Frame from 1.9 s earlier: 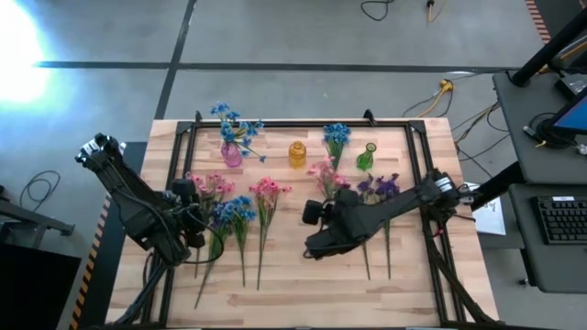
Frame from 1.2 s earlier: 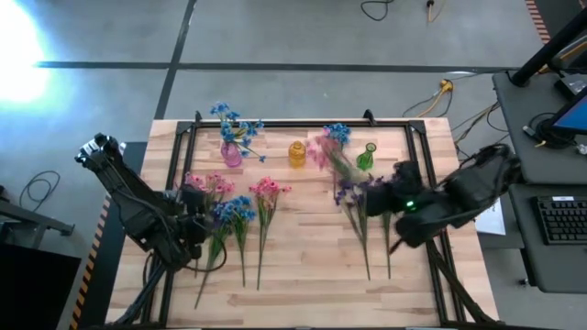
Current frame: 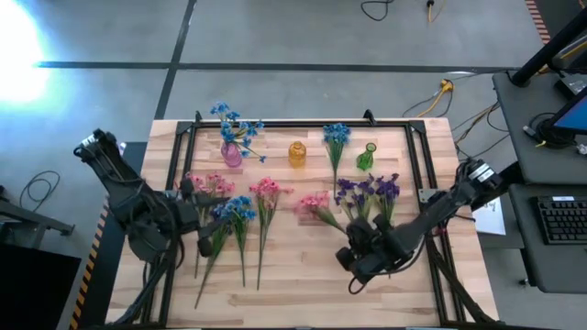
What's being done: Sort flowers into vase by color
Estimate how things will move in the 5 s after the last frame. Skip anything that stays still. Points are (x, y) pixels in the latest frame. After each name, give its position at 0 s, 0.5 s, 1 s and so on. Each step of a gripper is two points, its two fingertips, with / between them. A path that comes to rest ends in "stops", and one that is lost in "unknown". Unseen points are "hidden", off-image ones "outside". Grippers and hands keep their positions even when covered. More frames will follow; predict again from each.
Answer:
pink flower sprig: (326, 215) (327, 218) (328, 219) (328, 219) (325, 220) (325, 220) (325, 220) (325, 220) (322, 220) (316, 210) (327, 162)
robot's right gripper: (349, 236)/(349, 236) (356, 244)/(357, 243) (339, 240)/(346, 228) (335, 235)/(343, 222) (332, 235)/(337, 227) (331, 235)/(339, 223) (330, 237)/(339, 223) (331, 237)/(339, 225) (334, 232)/(335, 231) (331, 225)/(331, 224) (318, 182)/(318, 182)

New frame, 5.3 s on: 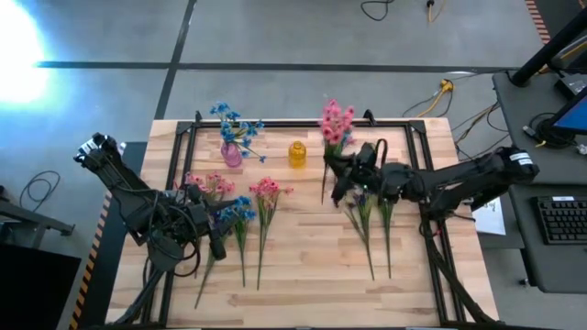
pink flower sprig: (334, 134) (372, 110) (405, 91) (406, 95) (404, 98) (402, 99) (400, 101) (398, 105) (397, 111) (395, 116) (392, 124)
robot's right gripper: (324, 155)/(324, 154) (353, 111)/(354, 111) (389, 101)/(389, 101) (389, 106)/(390, 106) (388, 109)/(388, 109) (387, 110)/(388, 110) (386, 112)/(387, 112) (385, 113)/(387, 113) (383, 114)/(390, 113) (379, 117)/(391, 114) (378, 124)/(395, 120)

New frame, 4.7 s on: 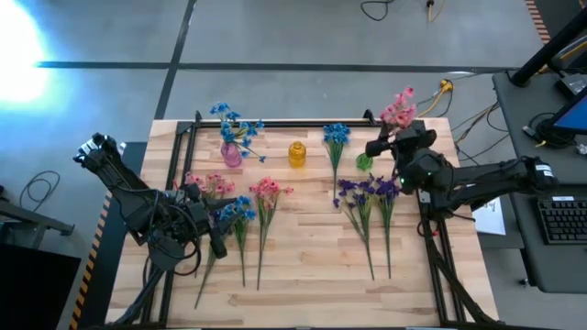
pink flower sprig: (394, 118) (391, 127) (387, 137) (385, 140) stops
robot's left gripper: (237, 200)/(243, 212) (237, 200)/(243, 212) (237, 200)/(243, 211) (238, 199)/(243, 210) (238, 198)/(244, 210) (238, 198)/(243, 210) (238, 198)/(243, 210) (238, 198)/(243, 210) (247, 216)/(251, 228) (253, 231)/(258, 241) (255, 239)/(259, 249)
robot's right gripper: (383, 119)/(398, 116) (377, 125)/(395, 121) (372, 131)/(393, 124) (372, 131)/(393, 124) (373, 131)/(394, 123) (374, 136)/(395, 127) (376, 131)/(396, 123) (385, 117)/(405, 112) (367, 133)/(381, 114) (359, 207)/(360, 183) (377, 250)/(385, 228)

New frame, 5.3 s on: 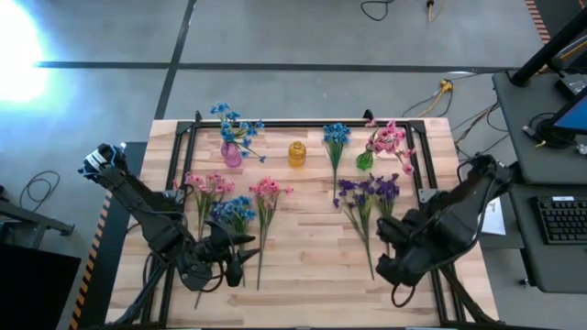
spreading purple flower sprig: (359, 209) (359, 209) (359, 209) (359, 209) (359, 209) (359, 209) (356, 211) (352, 211) (348, 205) (336, 193) (315, 172)
robot's left gripper: (256, 239)/(259, 250) (256, 242)/(259, 253) (258, 252)/(261, 262) (259, 258)/(263, 268) (259, 257)/(262, 268) (259, 257)/(262, 268) (259, 257)/(262, 268) stops
robot's right gripper: (381, 259)/(393, 238) (380, 258)/(396, 241) (377, 246)/(395, 235) (354, 233)/(371, 222) (350, 231)/(367, 222) (356, 228)/(368, 222) (359, 228)/(361, 227) (357, 227)/(358, 227) (360, 225)/(361, 224) (346, 223)/(346, 222) (316, 202)/(316, 200)

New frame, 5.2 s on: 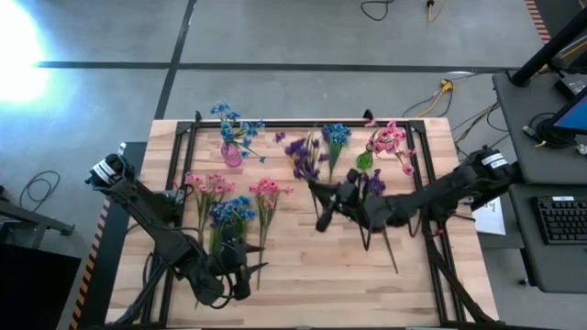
spreading purple flower sprig: (306, 164) (305, 135) (313, 114) (315, 95) (305, 93) (300, 94) (301, 93) (300, 96) stops
robot's left gripper: (265, 250)/(268, 262) (270, 252)/(269, 265) (258, 241)/(256, 254) (239, 215)/(239, 226) (238, 211)/(239, 221) stops
robot's right gripper: (309, 184)/(310, 182) (301, 154)/(302, 153) (304, 139)/(304, 139) (309, 110)/(309, 110) (299, 108)/(299, 108) (297, 109)/(297, 109) (297, 110)/(297, 110) (296, 112)/(296, 112) stops

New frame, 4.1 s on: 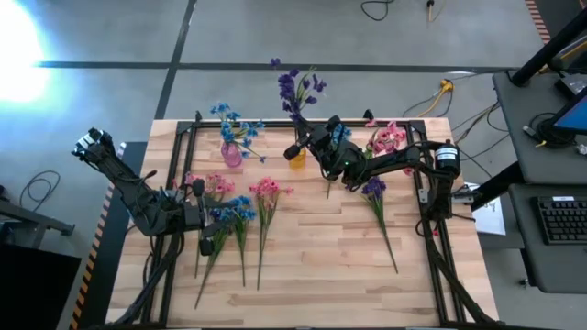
spreading purple flower sprig: (297, 97) (297, 98) (296, 99) (294, 102) (292, 109) (289, 117) stops
robot's left gripper: (238, 207)/(239, 218) (238, 207)/(239, 218) (238, 207)/(239, 218) (238, 207)/(239, 218) (238, 207)/(239, 218) (238, 207)/(239, 218) (238, 207)/(239, 217) (242, 208)/(245, 216) (250, 227)/(253, 234) (242, 249)/(248, 254) (242, 251)/(249, 255)
robot's right gripper: (294, 114)/(294, 114) (293, 115)/(293, 115) (294, 115)/(296, 114) (291, 119)/(297, 115) (288, 125)/(297, 117) (288, 135)/(302, 125) (284, 154)/(297, 142) (281, 190)/(291, 176) (290, 214)/(297, 200) (313, 234)/(317, 218) (319, 241)/(323, 224)

